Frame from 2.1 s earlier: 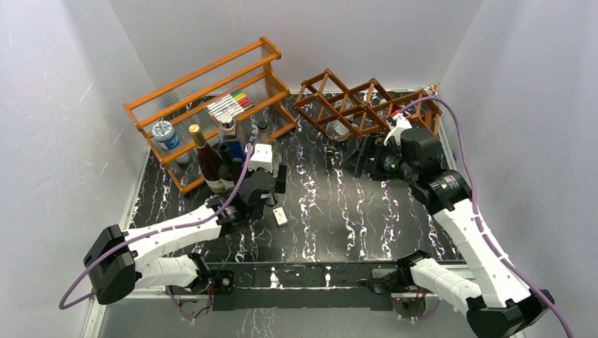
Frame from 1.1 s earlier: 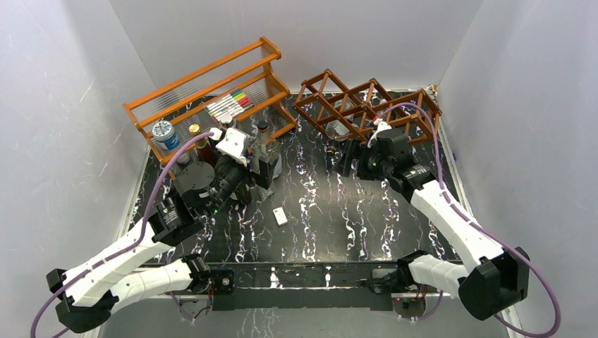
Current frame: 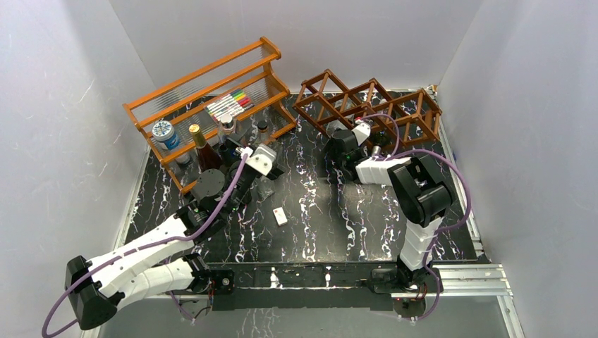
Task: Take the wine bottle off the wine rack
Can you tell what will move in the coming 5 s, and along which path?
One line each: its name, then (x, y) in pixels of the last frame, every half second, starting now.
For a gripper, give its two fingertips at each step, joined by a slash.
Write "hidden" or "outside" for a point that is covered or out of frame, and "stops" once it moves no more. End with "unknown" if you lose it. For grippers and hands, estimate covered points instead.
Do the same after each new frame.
clear square glass bottle: (340, 125) (341, 126) (344, 135) (345, 147) (348, 158) (353, 167) (355, 172) (358, 177) (356, 181) (350, 170) (339, 169)
brown wooden lattice wine rack: (367, 109) (368, 110) (371, 114) (372, 116) (373, 118) (376, 121) (376, 121) (376, 121) (375, 121) (373, 116) (372, 110)
robot's left gripper: (254, 126)/(283, 146) (252, 125)/(281, 145) (255, 126)/(283, 147) (262, 130)/(288, 151) (280, 139)/(303, 163) (294, 149)/(314, 174) (297, 153)/(317, 178) (303, 154)/(322, 178) (300, 147)/(324, 170) (279, 172)/(304, 187) (297, 184)/(317, 204)
robot's right gripper: (327, 144)/(340, 151) (331, 143)/(338, 147) (337, 151)/(344, 156) (337, 168)/(345, 171) (344, 186)/(352, 189) (350, 196)/(359, 198) (352, 205)/(361, 208) (355, 215)/(364, 218) (352, 213)/(361, 215) (348, 194)/(357, 196) (346, 209)/(354, 209)

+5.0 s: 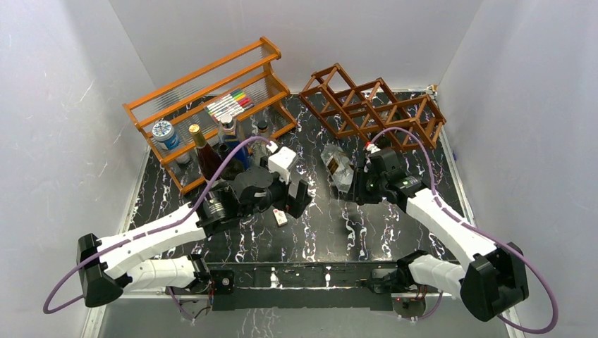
clear square glass bottle: (338, 169) hidden hidden hidden hidden hidden hidden (285, 191) (279, 183) (277, 180) (276, 177)
robot's left gripper: (290, 182)/(313, 199) (315, 193)/(326, 221) (336, 204)/(334, 235) (343, 192)/(340, 222) (347, 196)/(342, 222) (342, 195)/(341, 216) (315, 184)/(326, 202) (283, 160)/(299, 170) (278, 157)/(296, 164) (270, 155)/(295, 163) (268, 142)/(297, 153)
robot's right gripper: (346, 198)/(355, 199) (345, 220)/(353, 220) (345, 225)/(353, 225) (344, 226)/(352, 225) (345, 227)/(353, 227) (344, 211)/(365, 211) (353, 177)/(379, 178) (350, 181)/(375, 184) (348, 183)/(373, 186) (346, 185)/(371, 188) (345, 187)/(369, 190)

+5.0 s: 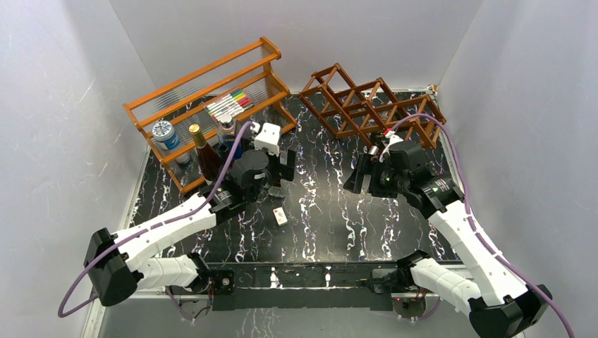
dark green wine bottle: (377, 125) (377, 125) (377, 125) (377, 125) (377, 125) (377, 125) (377, 126) (377, 130) (378, 142) (379, 154) (381, 160)
robot's left gripper: (267, 148)/(295, 157) (264, 117)/(294, 134) (242, 115)/(272, 131) (213, 120)/(248, 133) (209, 121)/(245, 132) (208, 122)/(244, 133) (208, 122)/(244, 133) (211, 123)/(246, 134) (214, 123)/(248, 134) stops
robot's right gripper: (345, 185)/(369, 188) (345, 184)/(370, 188) (349, 161)/(375, 165) (362, 153)/(386, 160) (361, 155)/(379, 162) (365, 150)/(379, 158) (368, 152)/(376, 157) (369, 158)/(378, 162) (371, 172)/(379, 175) (376, 176)/(384, 180) (378, 185)/(386, 190)

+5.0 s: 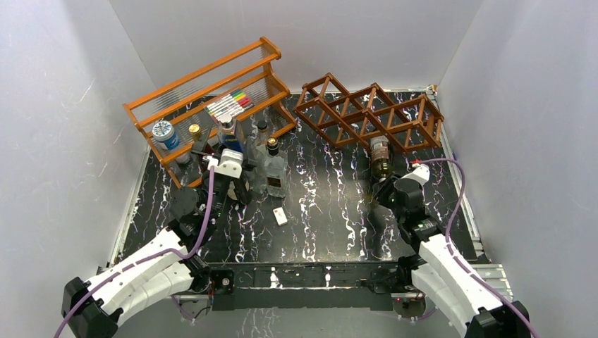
dark green wine bottle: (381, 161) (386, 165) (386, 180) (357, 185) (331, 199) (324, 207) (324, 210) (316, 211) (299, 213) (282, 209) (259, 202)
robot's left gripper: (216, 124)/(250, 135) (217, 124)/(251, 136) (223, 125)/(255, 137) (228, 117)/(261, 128) (275, 134)/(298, 151) (334, 182)/(349, 209) (337, 190)/(348, 219) (341, 193)/(347, 212) (321, 195)/(330, 214) (300, 188)/(314, 206) (268, 177)/(287, 189)
robot's right gripper: (377, 185)/(385, 189) (383, 188)/(392, 193) (389, 197)/(398, 203) (367, 197)/(376, 199) (349, 199)/(357, 199) (348, 201)/(356, 200) (348, 204)/(355, 203) (350, 205)/(357, 203) (342, 200)/(363, 197) (349, 179)/(372, 180) (347, 176)/(369, 178)

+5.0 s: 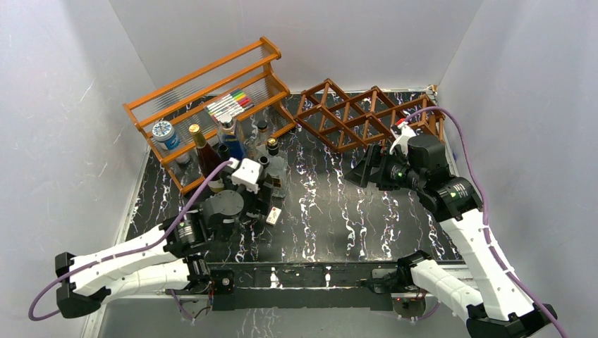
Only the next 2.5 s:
robot's left gripper: (252, 177)/(273, 186) (244, 176)/(264, 180) (243, 178)/(263, 180) (244, 181)/(267, 185) (233, 155)/(263, 163) (224, 87)/(261, 100)
robot's right gripper: (346, 175)/(369, 177) (347, 176)/(369, 179) (348, 177)/(370, 180) (348, 177)/(371, 180) (362, 163)/(389, 164) (412, 113)/(449, 113)

